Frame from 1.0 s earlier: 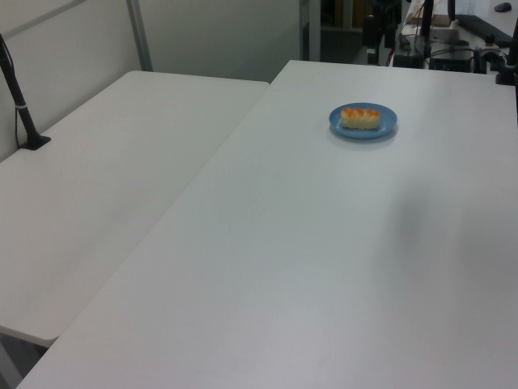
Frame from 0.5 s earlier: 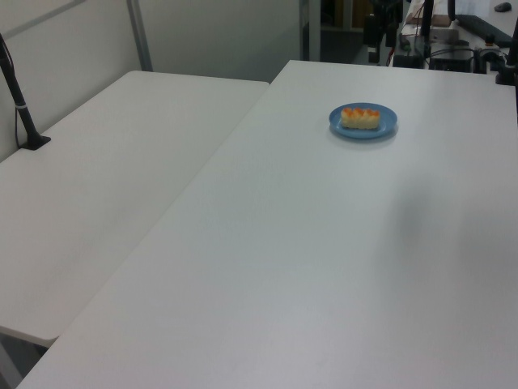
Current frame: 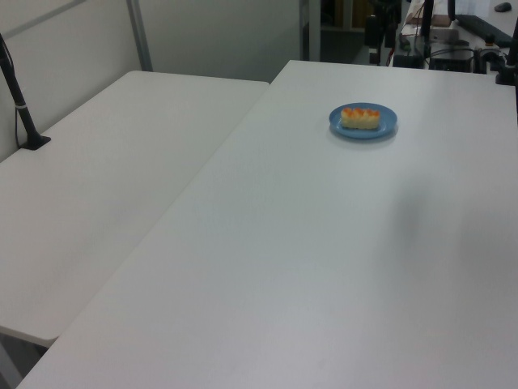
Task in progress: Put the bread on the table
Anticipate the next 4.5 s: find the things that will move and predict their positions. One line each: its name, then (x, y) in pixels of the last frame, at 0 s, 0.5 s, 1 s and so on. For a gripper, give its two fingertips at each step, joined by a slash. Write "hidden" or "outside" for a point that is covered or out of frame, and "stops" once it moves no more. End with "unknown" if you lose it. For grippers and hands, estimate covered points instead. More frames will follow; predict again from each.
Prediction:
yellow bread with orange top: (360, 118) (360, 118) (360, 118) (360, 118) (360, 118) (359, 116) (349, 111) (319, 139) (317, 168) (316, 180)
gripper: (390, 48)/(376, 63) (380, 52)/(369, 66) (382, 78)/(375, 93) (372, 106)/(365, 120) (368, 108)/(361, 123) (362, 117)/(359, 122) (351, 105)/(349, 110) (320, 145)/(317, 150) (322, 162)/(315, 178) (327, 118)/(317, 136)

